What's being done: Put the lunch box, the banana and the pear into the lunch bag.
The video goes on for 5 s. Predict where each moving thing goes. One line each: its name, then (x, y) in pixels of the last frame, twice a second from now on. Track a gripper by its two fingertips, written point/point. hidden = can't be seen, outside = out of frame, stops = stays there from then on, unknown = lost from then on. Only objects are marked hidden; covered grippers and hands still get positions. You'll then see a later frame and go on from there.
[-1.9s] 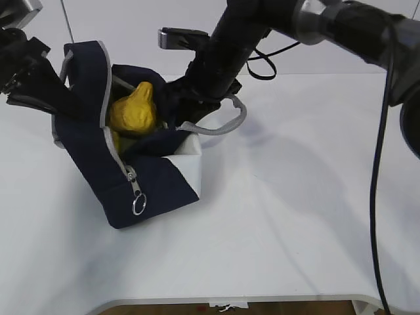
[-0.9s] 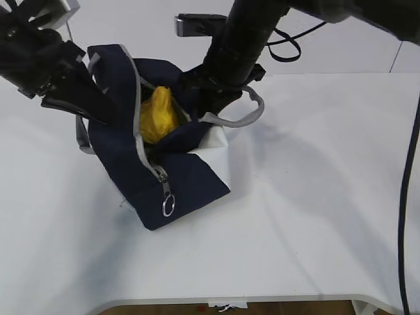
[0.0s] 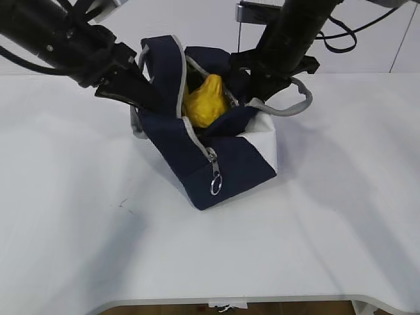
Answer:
navy and white lunch bag: (205, 123) (208, 127) (208, 131) (208, 131) (207, 131) (207, 130) (213, 122) (220, 114) (224, 114) (226, 118) (227, 118)
yellow pear: (205, 103) (211, 107) (211, 119) (210, 119) (210, 120) (211, 120) (218, 120) (225, 120) (230, 118) (233, 117) (234, 117)
robot's left gripper: (157, 103)/(158, 103) (158, 109)/(159, 109) (157, 113)/(157, 113) (156, 114)/(157, 114) (156, 115)/(156, 114) (153, 109)/(153, 109) (155, 78)/(155, 78) (177, 63)/(177, 62) (184, 83)/(185, 83) (188, 87)/(189, 87) (189, 85)/(190, 85)
robot's right gripper: (253, 101)/(255, 101) (235, 101)/(260, 102) (237, 98)/(264, 98) (239, 97)/(258, 97) (239, 98)/(247, 98) (237, 90)/(238, 90) (244, 59)/(245, 59) (254, 48)/(254, 48) (255, 41)/(256, 41) (256, 51)/(257, 51) (252, 51)/(253, 51)

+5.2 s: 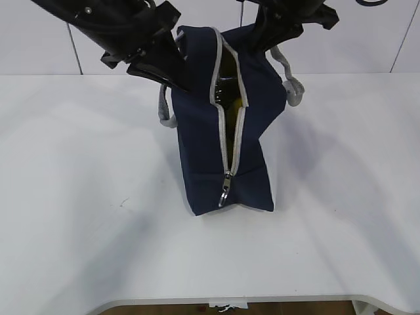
navy and white lunch bag: (226, 118) (233, 121) (238, 131) stops
yellow pear: (234, 117) (240, 116) (248, 117) (251, 117) hidden hidden hidden hidden hidden hidden hidden
robot's left gripper: (189, 84)/(190, 84) (190, 83)/(191, 83) (185, 73)/(203, 62) (144, 62)/(165, 55) (79, 53)/(102, 53) (39, 85)/(62, 88) outside/(20, 124) outside/(12, 119) stops
robot's right gripper: (251, 49)/(253, 50) (238, 42)/(264, 49) (255, 12)/(285, 17) outside outside (360, 48)/(396, 41) (342, 64)/(377, 57) (348, 110)/(383, 100) (274, 150)/(303, 125) (281, 202)/(310, 176) (273, 237)/(299, 213)

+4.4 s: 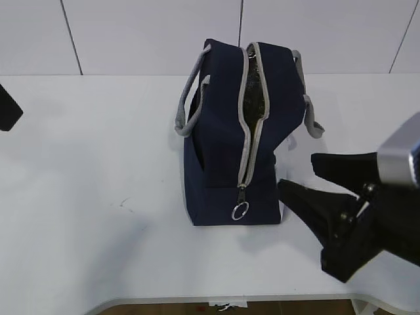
robot's right gripper: (282, 191)/(311, 166) (278, 229)/(305, 205) (247, 247)/(271, 225) (238, 237)/(263, 221) (224, 229)/(249, 214) (226, 221)/(251, 208) (214, 225)/(238, 208) (221, 222)/(243, 208) (232, 222)/(246, 214) (235, 217)/(248, 210) (235, 217)/(248, 210)

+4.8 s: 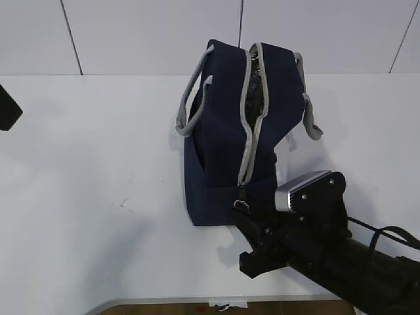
navy and white lunch bag: (240, 134) (240, 134) (240, 134) (240, 134) (240, 134) (240, 134) (240, 132) (237, 127) (231, 118) (227, 108) (226, 109)
robot's left gripper: outside/(11, 118) outside/(12, 118) outside/(12, 118) outside/(12, 118) outside/(16, 118) (1, 113)/(21, 118) (11, 114)/(31, 117) (12, 114)/(32, 117) (20, 122)/(38, 127) (110, 127)/(127, 133) (164, 140)/(182, 145)
robot's right gripper: (235, 217)/(248, 210) (235, 217)/(248, 210) (238, 215)/(245, 212) (240, 217)/(243, 215) (242, 216)/(242, 216) (243, 199)/(243, 199) (253, 183)/(253, 183) (244, 145)/(244, 145) (227, 89)/(227, 89) (225, 66)/(225, 66) (224, 62)/(225, 62)

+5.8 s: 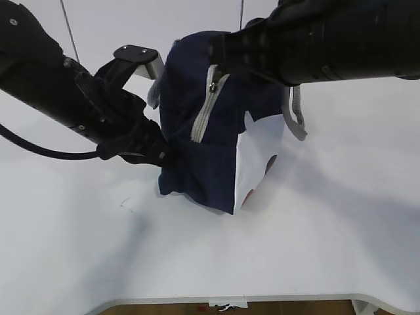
navy and white lunch bag: (222, 121) (217, 127) (214, 136) (215, 138) (225, 145) (225, 146) (224, 146) (217, 146) (207, 162) (198, 173) (194, 176)
robot's left gripper: (174, 158)/(174, 159) (164, 165)/(165, 166) (152, 183)/(152, 183) (152, 173)/(158, 177) (170, 116)/(190, 121) (185, 104)/(207, 103) (199, 105)/(215, 104) (192, 105)/(192, 105) (169, 124)/(169, 124) (140, 126)/(140, 126) (110, 122)/(110, 122)
robot's right gripper: (223, 62)/(223, 62) (232, 56)/(232, 56) (249, 45)/(249, 45) (254, 42)/(254, 42) (253, 51)/(253, 51) (253, 52)/(253, 52) (252, 52)/(252, 52) (253, 57)/(253, 57) (253, 51)/(253, 51) (282, 54)/(282, 54) (277, 76)/(277, 76)

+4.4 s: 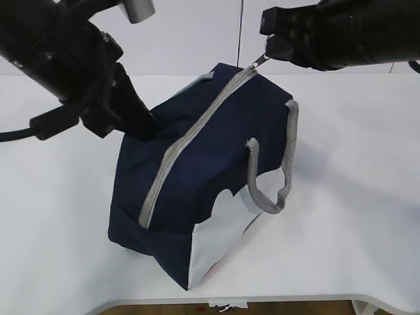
navy and white lunch bag: (199, 173) (195, 176) (191, 179) (187, 182) (187, 183) (187, 184) (189, 180) (197, 171) (205, 165) (205, 163) (205, 161)
robot's left gripper: (149, 131)/(149, 131) (113, 120)/(113, 120) (108, 111)/(112, 116) (116, 21)/(137, 29) (183, 59)/(203, 62) (198, 84)/(217, 87) (207, 79)/(208, 79) (204, 75)/(205, 76) (205, 73)/(207, 73) (200, 74)/(201, 74) (198, 73)/(198, 73)
robot's right gripper: (276, 50)/(276, 50) (279, 71)/(279, 71) (274, 64)/(274, 64) (273, 66)/(273, 66) (271, 66)/(271, 66) (269, 71)/(269, 71) (269, 70)/(269, 70) (268, 58)/(268, 58) (264, 47)/(264, 47) (256, 43)/(256, 43) (246, 45)/(246, 45)

